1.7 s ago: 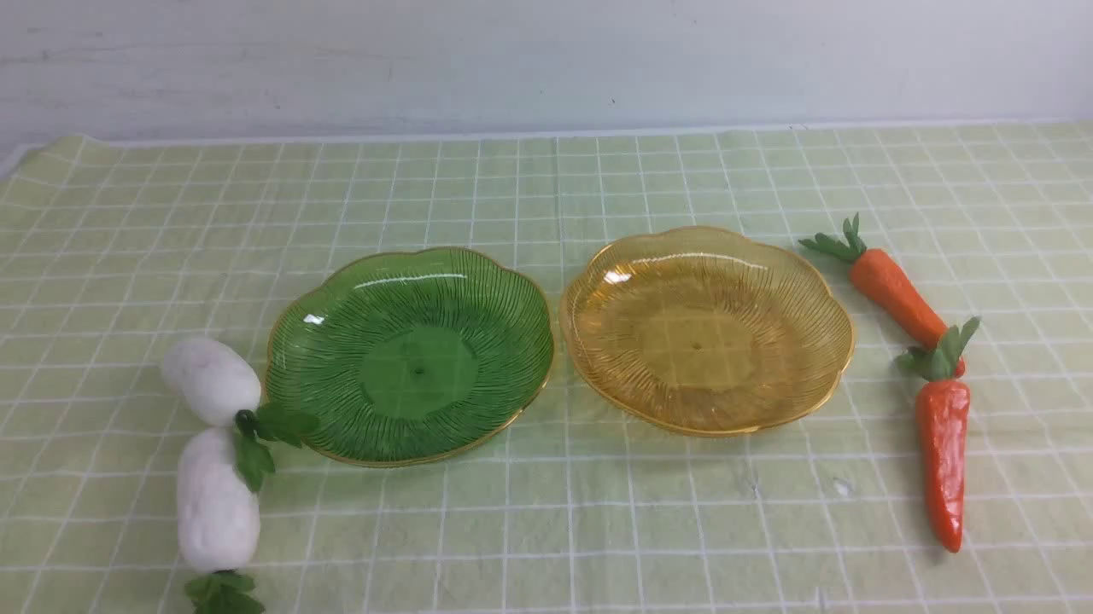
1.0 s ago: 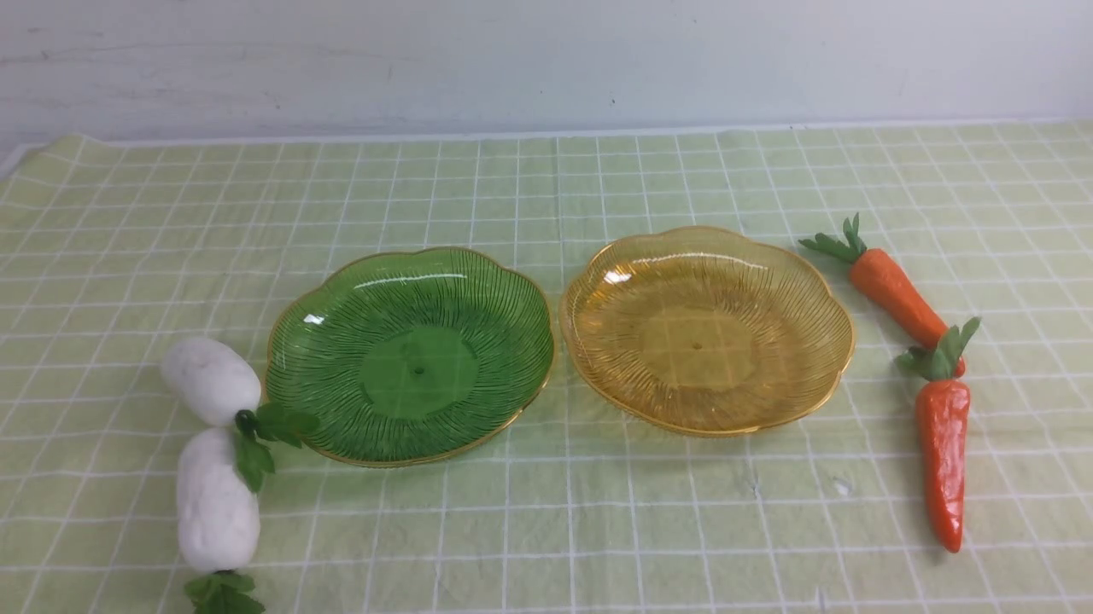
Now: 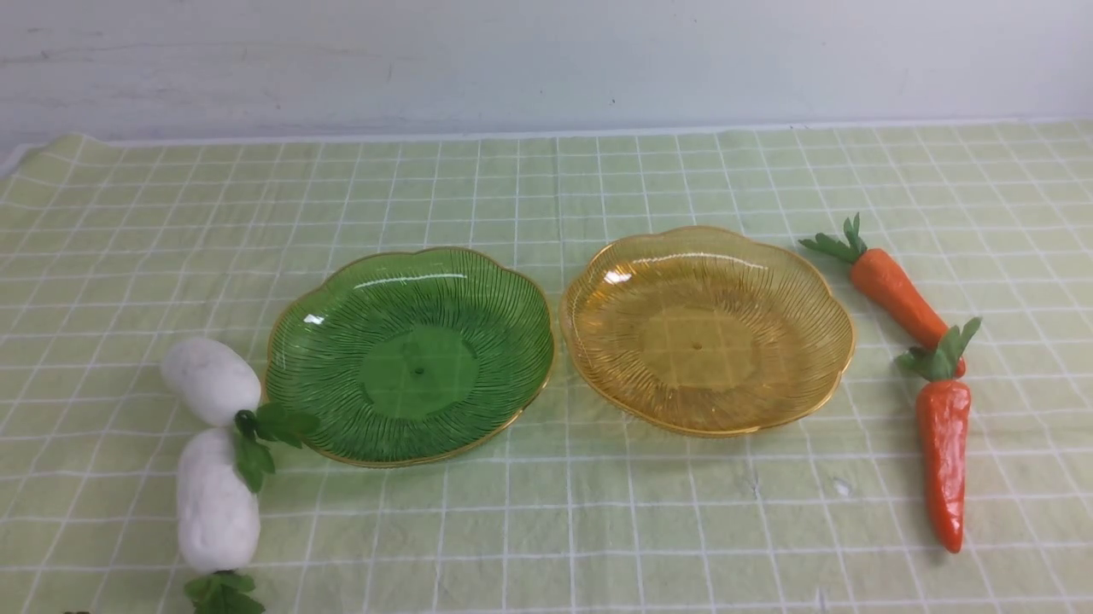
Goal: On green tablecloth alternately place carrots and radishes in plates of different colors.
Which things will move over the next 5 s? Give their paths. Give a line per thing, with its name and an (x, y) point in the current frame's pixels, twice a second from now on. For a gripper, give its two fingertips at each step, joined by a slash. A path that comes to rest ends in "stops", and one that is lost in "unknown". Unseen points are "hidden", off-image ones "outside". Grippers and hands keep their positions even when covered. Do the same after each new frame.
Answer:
orange carrot with green leaves: (943, 438) (943, 438) (943, 438) (943, 438) (943, 438) (943, 438) (951, 447) (879, 307) (781, 269) (735, 312) (722, 331)
robot's left gripper: outside (154, 594)/(154, 594) (174, 577)/(174, 577) outside outside outside outside outside outside outside outside
robot's right gripper: outside outside outside outside (1022, 491)/(1047, 492) (922, 447)/(987, 448) (933, 470)/(968, 470) (900, 299)/(932, 301) (745, 301)/(773, 296) (730, 329)/(780, 317) (763, 269)/(825, 253)

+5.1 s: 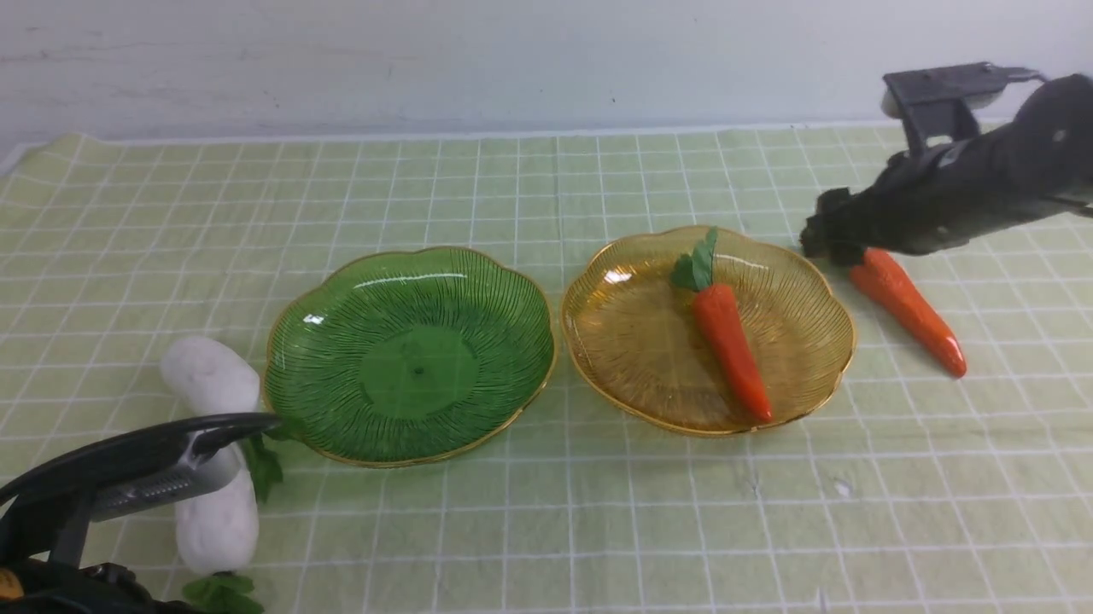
orange carrot with green leaves: (891, 292) (893, 291) (899, 283) (811, 264) (760, 311) (750, 324) stops
white radish with green leaves: (219, 515) (219, 515) (219, 515) (219, 515) (219, 515) (219, 515) (219, 514) (219, 511) (219, 508) (252, 415) (300, 334)
robot's left gripper: outside outside outside outside outside outside (153, 524)/(217, 521) (178, 480)/(260, 484) (175, 567)/(243, 575) (70, 529)/(144, 536) (304, 388)/(357, 369)
robot's right gripper: (814, 246)/(878, 233) (899, 332)/(962, 329) (915, 345)/(939, 344) (813, 302)/(834, 306) (775, 338)/(827, 347) (862, 309)/(921, 313) (1033, 491)/(1053, 486) outside outside outside outside

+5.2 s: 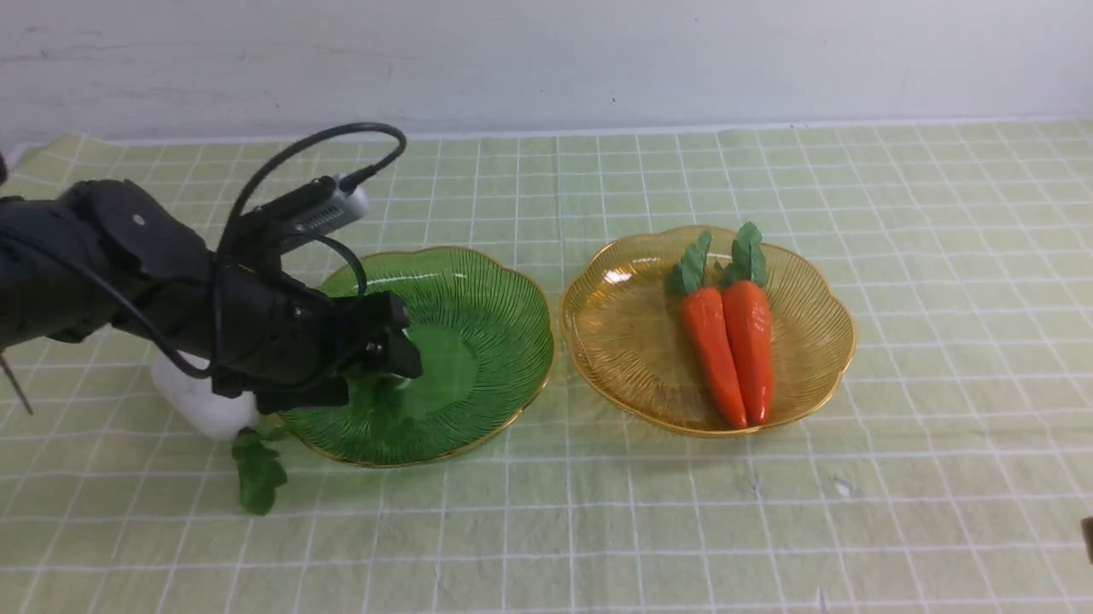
white radish with green leaves: (359, 334) (480, 319) (487, 319) stops
white radish with green leaves: (219, 408) (219, 408) (219, 408) (190, 423) (198, 339) (376, 345) (391, 346) (385, 363) stops
robot's left gripper: (353, 388)/(412, 366) (295, 301)/(367, 264) (144, 384)/(202, 334) (162, 413)/(216, 365) (186, 314)/(234, 282) (369, 302)/(420, 290) (379, 291)/(441, 284) (378, 292)/(442, 286) (406, 280)/(412, 279) (404, 291)/(404, 291) (372, 131)/(372, 131)

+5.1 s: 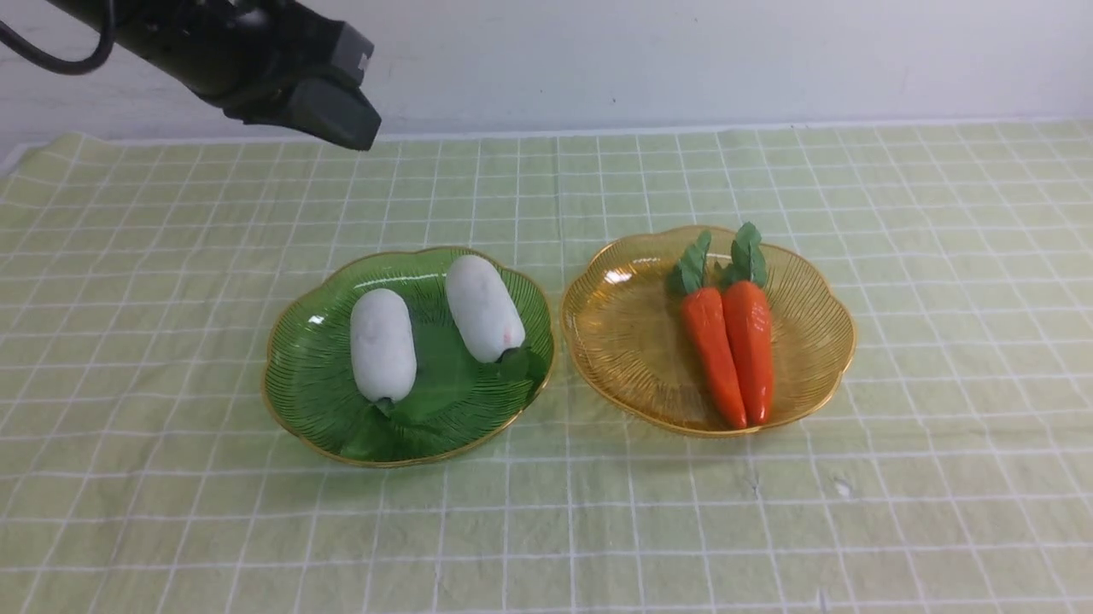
robot's left gripper: (365, 134)/(365, 134) (349, 79)/(349, 79) (285, 23)/(285, 23) (143, 278)/(143, 278) (119, 470)/(119, 470) (48, 442)/(48, 442) outside outside (78, 560)/(78, 560) outside outside

